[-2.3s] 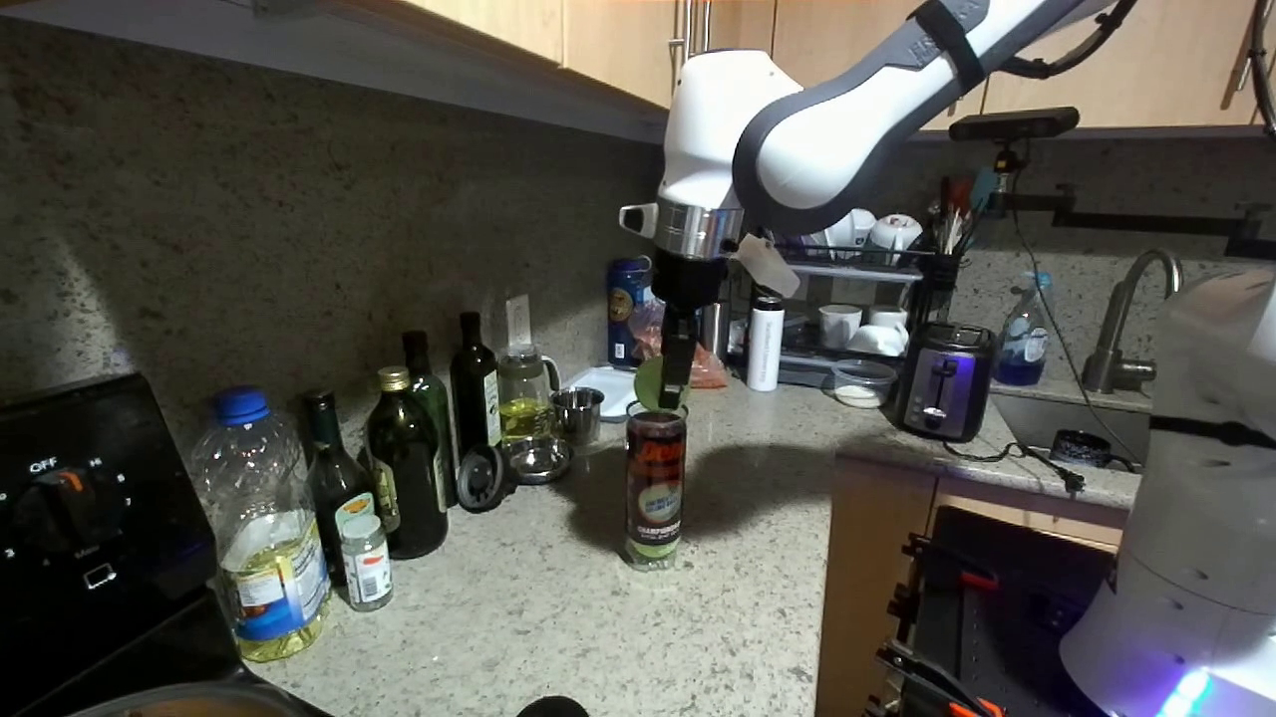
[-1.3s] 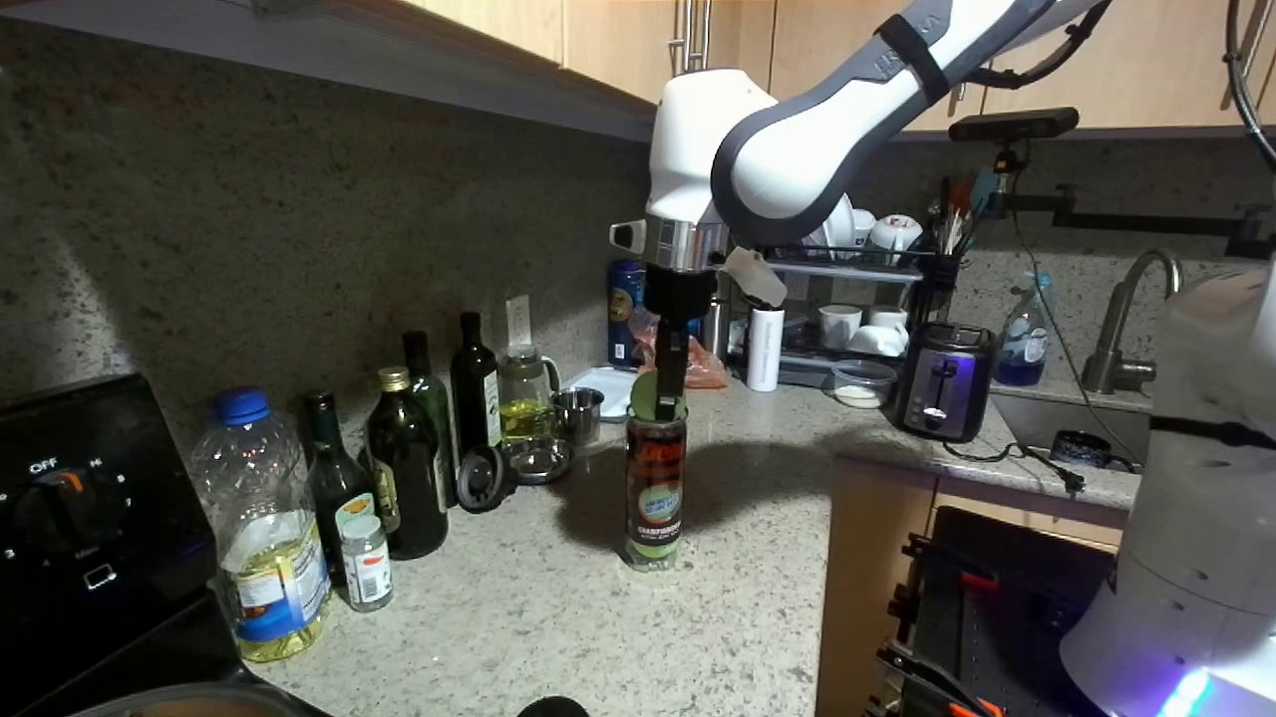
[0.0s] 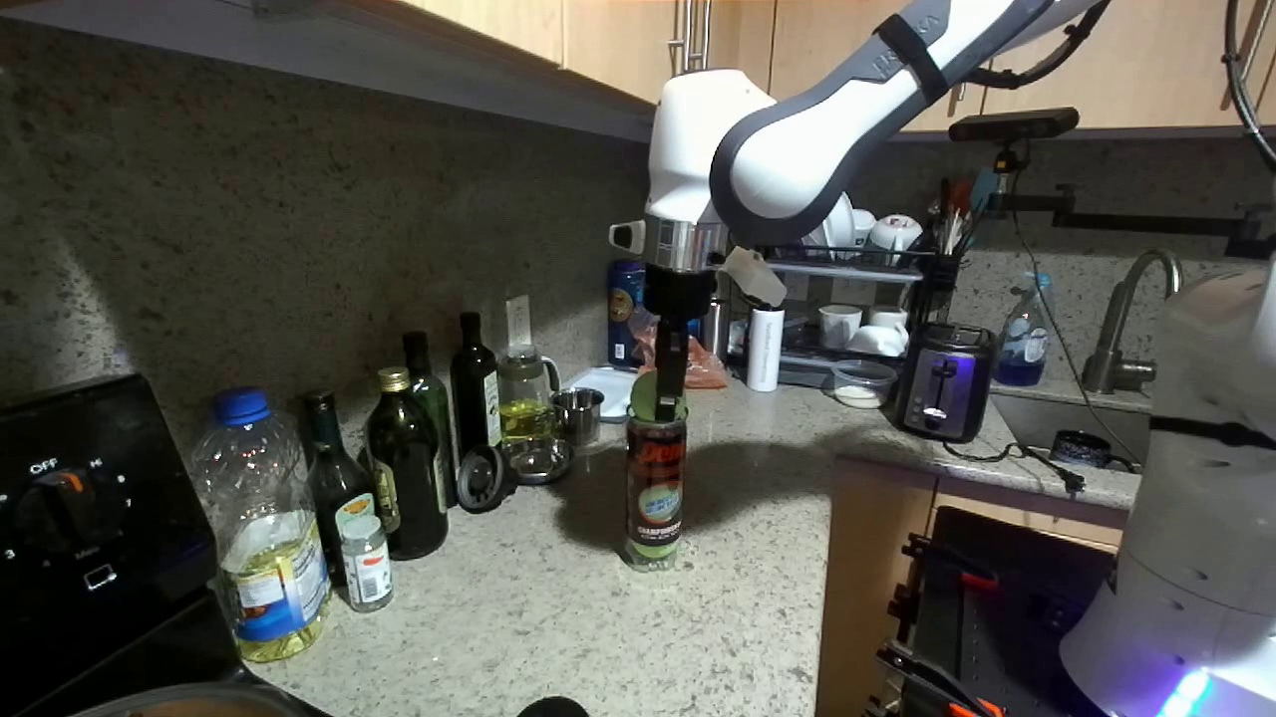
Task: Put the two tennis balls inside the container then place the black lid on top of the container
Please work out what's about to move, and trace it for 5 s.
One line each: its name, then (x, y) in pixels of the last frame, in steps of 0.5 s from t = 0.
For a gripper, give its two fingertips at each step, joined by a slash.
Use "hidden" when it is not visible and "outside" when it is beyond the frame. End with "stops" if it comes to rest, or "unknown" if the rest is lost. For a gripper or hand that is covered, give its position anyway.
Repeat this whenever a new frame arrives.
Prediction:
green tennis ball: (656, 398) (656, 408) (656, 442) stops
gripper: (662, 393)/(663, 418) (662, 391)/(663, 418) (662, 386)/(664, 417) (657, 378)/(661, 413) (649, 369)/(655, 407) (646, 364)/(660, 408) (646, 363)/(661, 407) (642, 370)/(658, 415) (608, 416)/(638, 472) (565, 472)/(613, 530) (509, 539)/(573, 594)

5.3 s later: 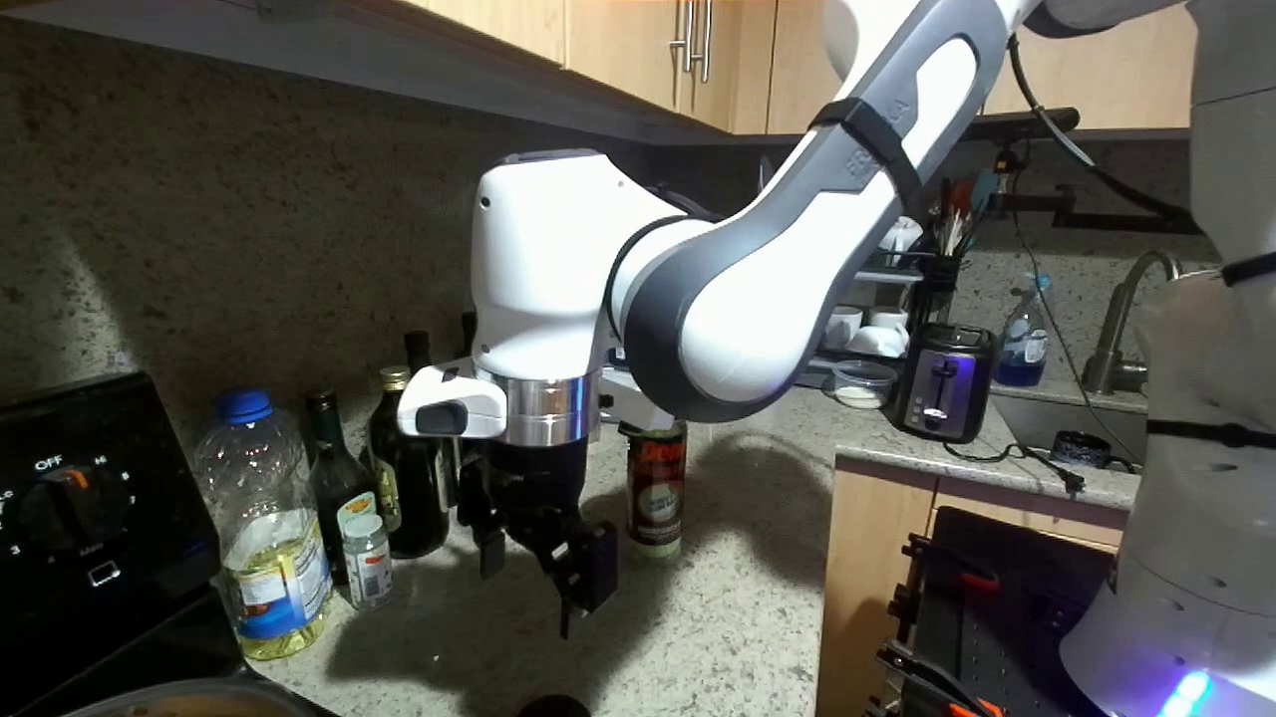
round black lid: (552, 713) (552, 713) (552, 713) (552, 713) (552, 713) (552, 713) (552, 713) (550, 713) (542, 713) (536, 701) (531, 682)
gripper: (492, 572)/(566, 624) (494, 611)/(575, 655) (496, 655)/(581, 693) (506, 674)/(590, 711) (514, 694)/outside outside outside (506, 715)/outside outside (502, 715)/outside (502, 680)/(569, 704)

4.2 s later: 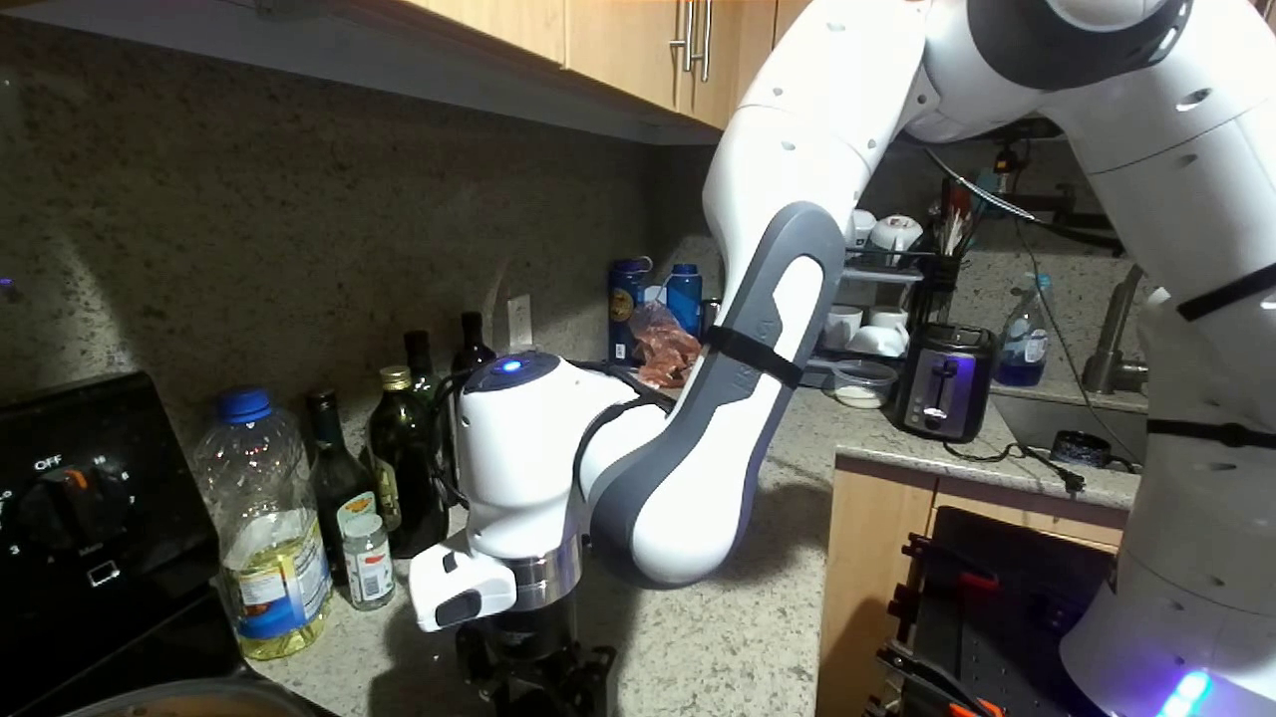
round black lid: (538, 713) (534, 693) (531, 657) (538, 562) (549, 451) (571, 379) (594, 360) (618, 368) (642, 376) (661, 385) (667, 388)
gripper: outside (502, 711)/outside (502, 654)/(568, 678) (511, 549)/(572, 578) (521, 429)/(578, 465) (540, 347)/(593, 385) (569, 339)/(616, 373) (595, 351)/(640, 386) (623, 362)/(666, 397) (643, 370)/(686, 406) (649, 374)/(690, 409)

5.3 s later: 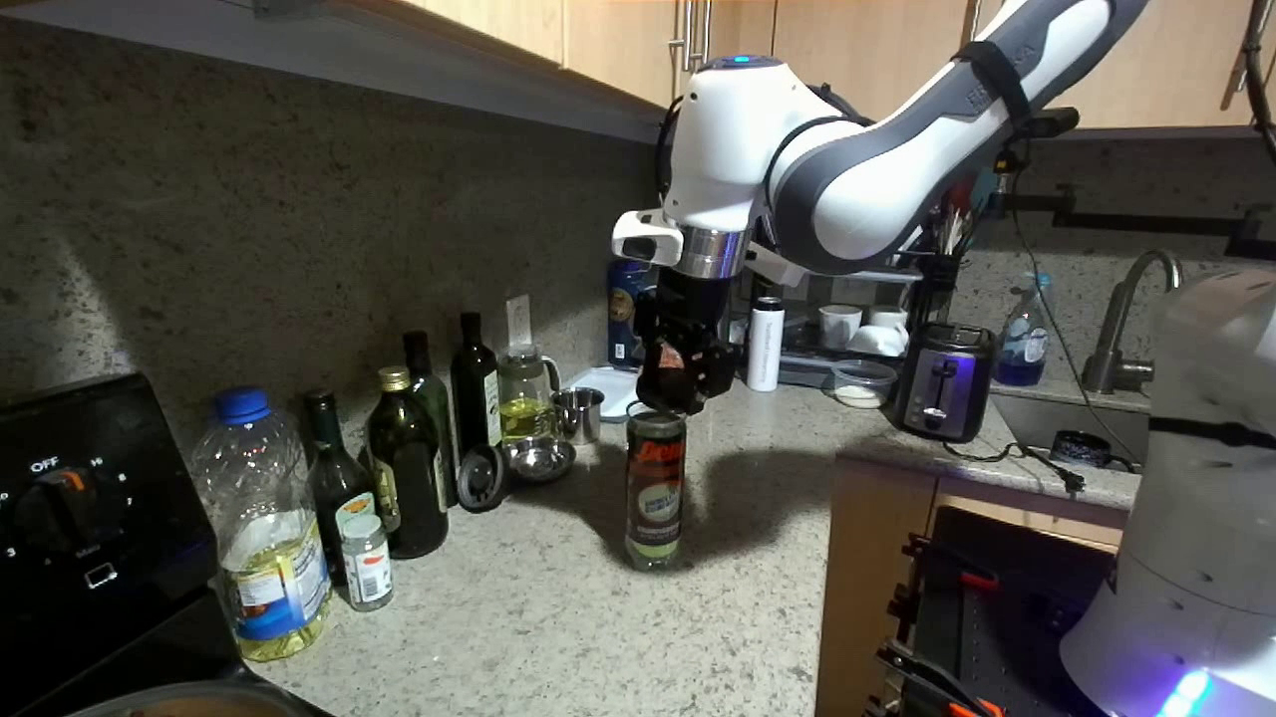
round black lid: (668, 388) (665, 392) (663, 397) (662, 403) (661, 402) (658, 398) (651, 394) (645, 392) (642, 390) (648, 393) (654, 396)
gripper: (650, 374)/(690, 409) (647, 377)/(688, 413) (645, 381)/(685, 417) (647, 388)/(687, 424) (646, 386)/(685, 422) (642, 379)/(680, 414) (636, 381)/(672, 414) (631, 381)/(666, 413) (626, 379)/(663, 412) (632, 372)/(669, 405) (639, 383)/(677, 415)

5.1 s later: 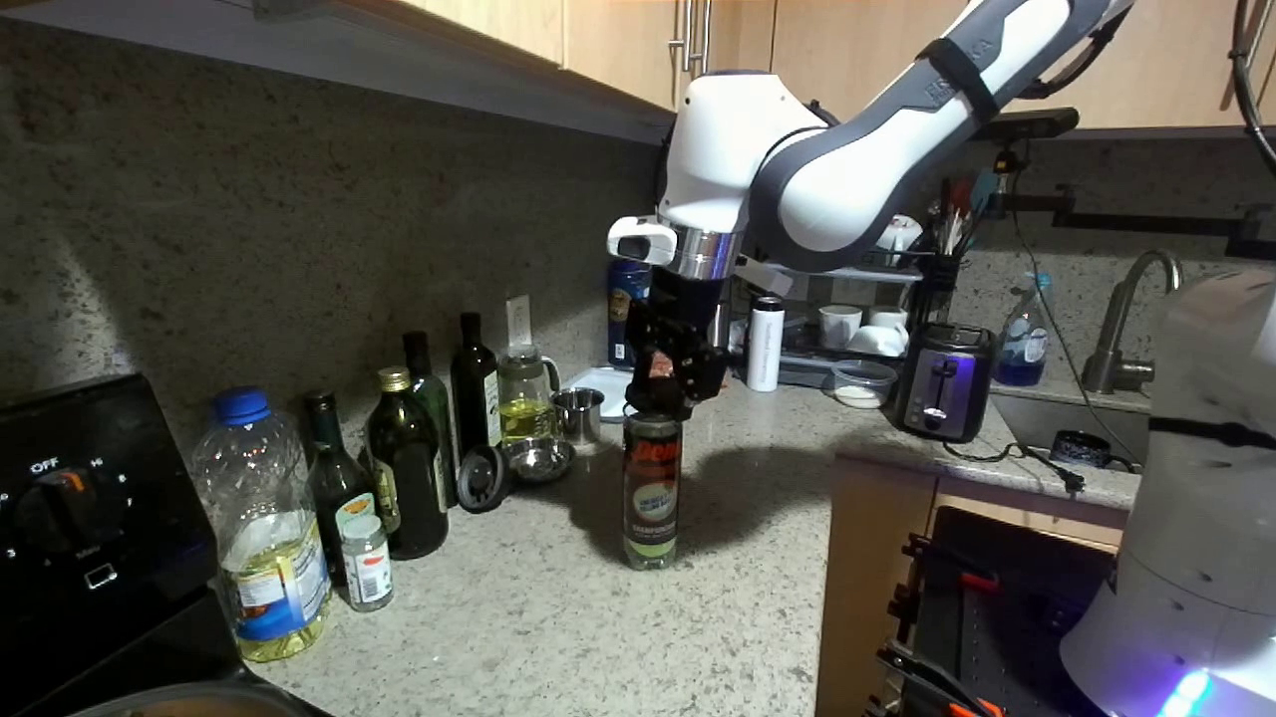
round black lid: (656, 396) (657, 399) (658, 402) (658, 412) (658, 414) (661, 425) (671, 453) (675, 571) (676, 601) stops
gripper: (640, 383)/(678, 416) (641, 384)/(680, 417) (642, 387)/(681, 419) (640, 384)/(683, 420) (638, 381)/(683, 419) (632, 374)/(671, 407) (645, 398)/(657, 409) (686, 476)/(687, 477) (699, 533)/(699, 534) (696, 589)/(708, 599) (684, 607)/(726, 647)

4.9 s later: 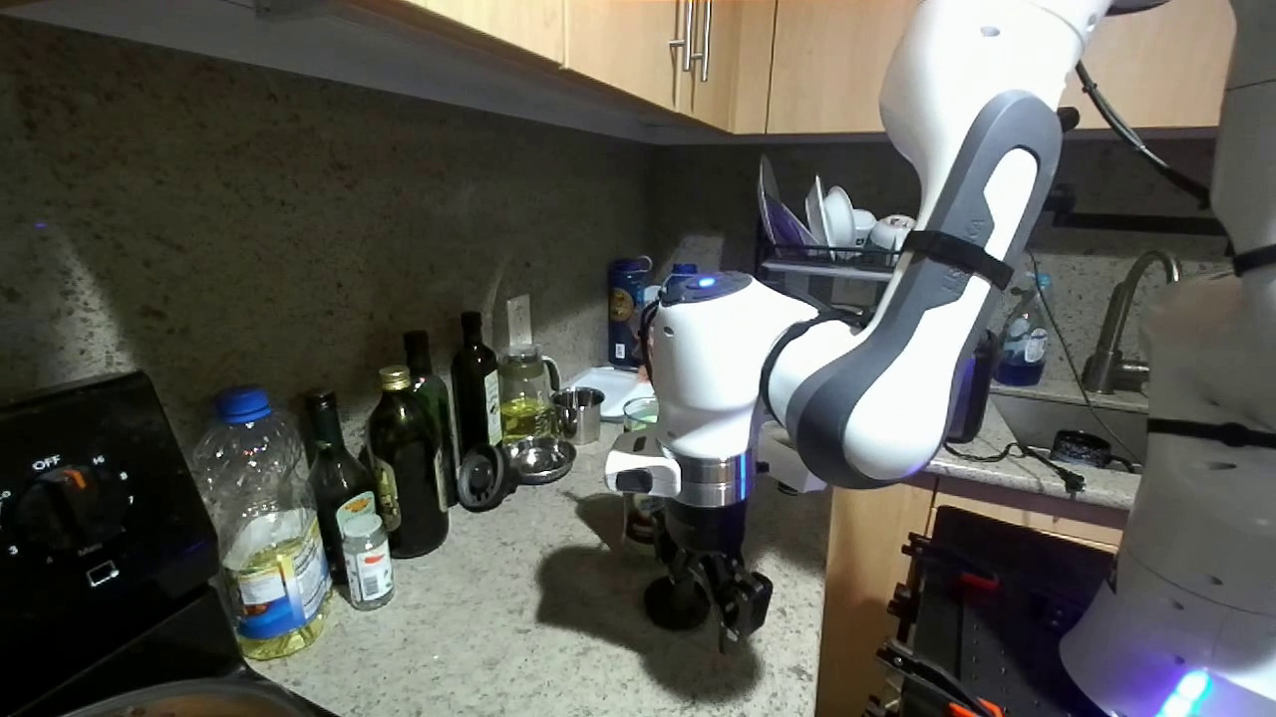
gripper: (684, 605)/(725, 644) (689, 619)/(722, 657) (695, 634)/(708, 650) (696, 642)/(697, 643) (682, 634)/(691, 648) (669, 625)/(695, 661) (641, 623)/(654, 641) (638, 583)/(639, 583) (646, 547)/(646, 548) (654, 545)/(654, 546) (652, 537)/(652, 538)

